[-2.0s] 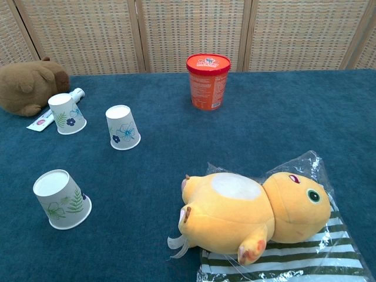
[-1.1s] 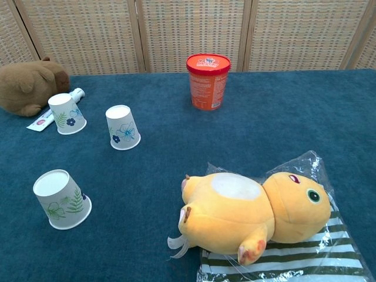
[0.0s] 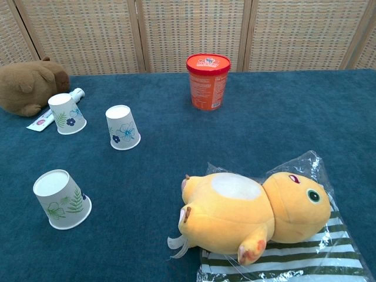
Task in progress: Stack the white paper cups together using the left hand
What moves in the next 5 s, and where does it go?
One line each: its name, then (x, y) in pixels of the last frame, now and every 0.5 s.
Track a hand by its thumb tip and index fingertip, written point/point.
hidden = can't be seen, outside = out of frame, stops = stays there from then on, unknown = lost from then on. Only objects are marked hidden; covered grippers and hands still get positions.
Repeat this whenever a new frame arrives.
white paper cup with blue flowers: (123, 127) (123, 127) (123, 127) (123, 127) (123, 127) (118, 127) (97, 112) (49, 126) (19, 152) (30, 170) (48, 190)
five-fingered robot hand: outside (33, 121)/(60, 75) (85, 116)/(110, 82) (102, 125)/(122, 99) (112, 129)/(130, 105) (110, 128)/(123, 109) (83, 113)/(104, 90) (25, 129)/(56, 101) (2, 155)/(26, 126) (5, 174)/(37, 145) (17, 175)/(65, 129)

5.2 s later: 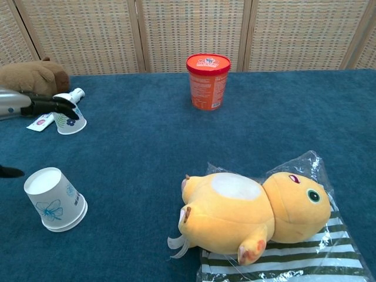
white paper cup with blue flowers and fern: (67, 114) (67, 114) (67, 114) (67, 114) (67, 114) (65, 115) (66, 112) (68, 107) (50, 122) (24, 149) (30, 167)
five-fingered robot hand: (23, 174)/(78, 119) (7, 123)/(47, 68) (13, 104)/(39, 59) (33, 107)/(52, 73) (49, 115)/(64, 87) (54, 117)/(64, 94) (56, 112)/(65, 91) (51, 107)/(70, 84) (26, 122)/(56, 96) (0, 150)/(32, 122) (4, 165)/(43, 134)

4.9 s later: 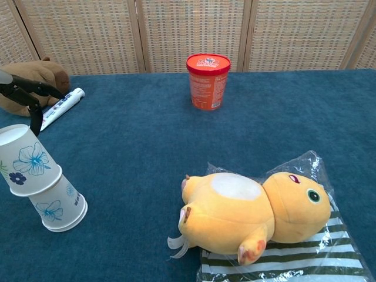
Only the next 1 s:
white paper cup with blue flowers and fern: (25, 161) (50, 193) (52, 194)
five-fingered robot hand: (0, 163)/(35, 135) (18, 172)/(75, 129) (13, 144)/(58, 78)

